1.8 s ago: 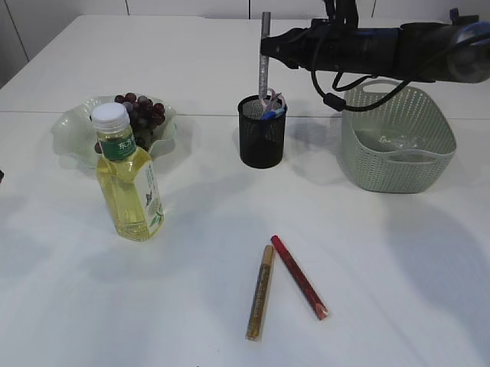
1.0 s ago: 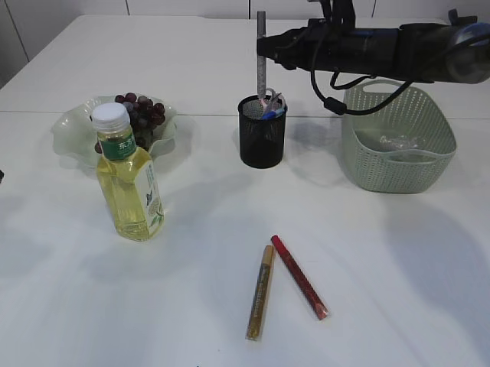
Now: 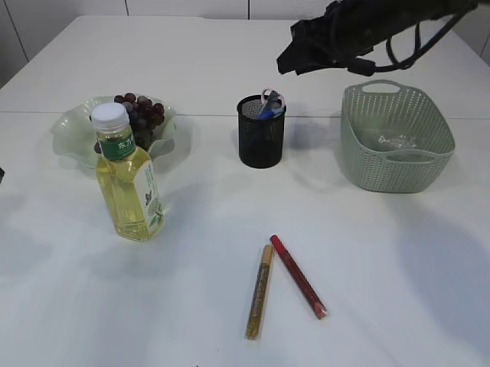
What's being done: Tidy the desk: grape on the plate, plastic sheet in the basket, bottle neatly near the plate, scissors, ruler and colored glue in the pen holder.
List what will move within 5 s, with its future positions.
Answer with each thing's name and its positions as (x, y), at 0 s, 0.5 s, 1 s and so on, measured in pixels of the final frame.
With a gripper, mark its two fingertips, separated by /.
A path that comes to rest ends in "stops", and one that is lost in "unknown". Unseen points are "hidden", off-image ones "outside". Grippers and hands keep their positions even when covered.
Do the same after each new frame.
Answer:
red glitter glue pen: (299, 277) (299, 277) (299, 277) (299, 277) (299, 277) (299, 277) (298, 277) (297, 274) (286, 232) (267, 143) (262, 41)
robot's right gripper: (279, 67)/(293, 68) (296, 141)/(317, 137) (286, 226)/(308, 217) (292, 261)/(314, 253) (288, 273)/(309, 265) (282, 269)/(303, 262) (287, 280)/(303, 274) (292, 277)/(297, 275) (285, 235)/(290, 234) (254, 139)/(258, 140) (261, 24)/(265, 26)

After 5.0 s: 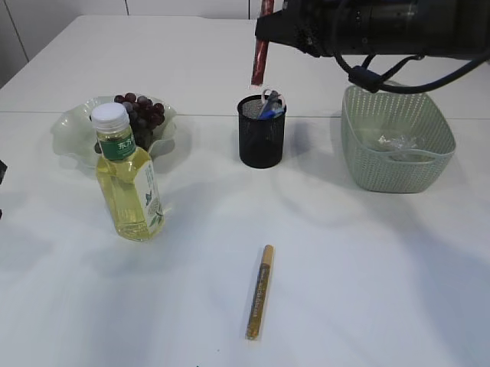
red glitter glue pen: (263, 41) (259, 47) (256, 53) (255, 84) (256, 125) (256, 125) (256, 125) hidden hidden hidden hidden
robot's right gripper: (259, 29)/(263, 30) (254, 1)/(258, 0) (251, 51)/(254, 50) (250, 64)/(255, 62) (247, 65)/(258, 61) (261, 34)/(275, 34) (263, 107)/(280, 105) (252, 199)/(274, 197) (236, 249)/(269, 254) (249, 266)/(281, 269) (246, 261)/(278, 265)

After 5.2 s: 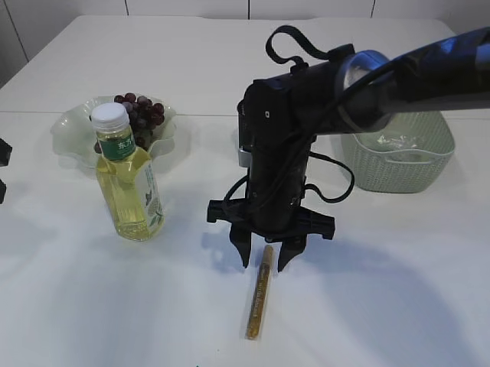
gold glitter glue pen: (260, 292) (260, 292) (260, 292) (259, 289) (246, 260) (220, 172) (239, 113) (257, 54) (260, 43) (253, 54) (248, 53)
robot's left gripper: outside outside outside outside/(3, 201) outside/(5, 203) outside/(2, 212) outside outside outside/(1, 221) stops
robot's right gripper: (246, 261)/(278, 265) (249, 274)/(279, 278) (252, 276)/(276, 278) (257, 274)/(268, 276) (237, 249)/(247, 249) (212, 141)/(219, 145) (241, 49)/(246, 52) (262, 17)/(268, 15) (254, 31)/(260, 29) (247, 43)/(252, 42) (240, 25)/(246, 23)

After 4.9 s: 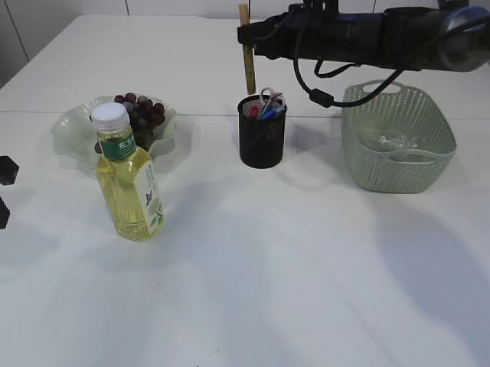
gold glitter glue pen: (247, 49) (252, 65) (253, 94) (252, 126) stops
robot's left gripper: outside/(1, 220) outside/(1, 220) outside/(1, 220) outside/(1, 220) outside/(1, 220) outside outside outside stops
robot's right gripper: (242, 36)/(247, 34) (243, 44)/(248, 42) (243, 63)/(254, 58) (245, 44)/(265, 41) (341, 70)/(367, 67) (397, 118)/(426, 112) (475, 149)/outside outside outside stops

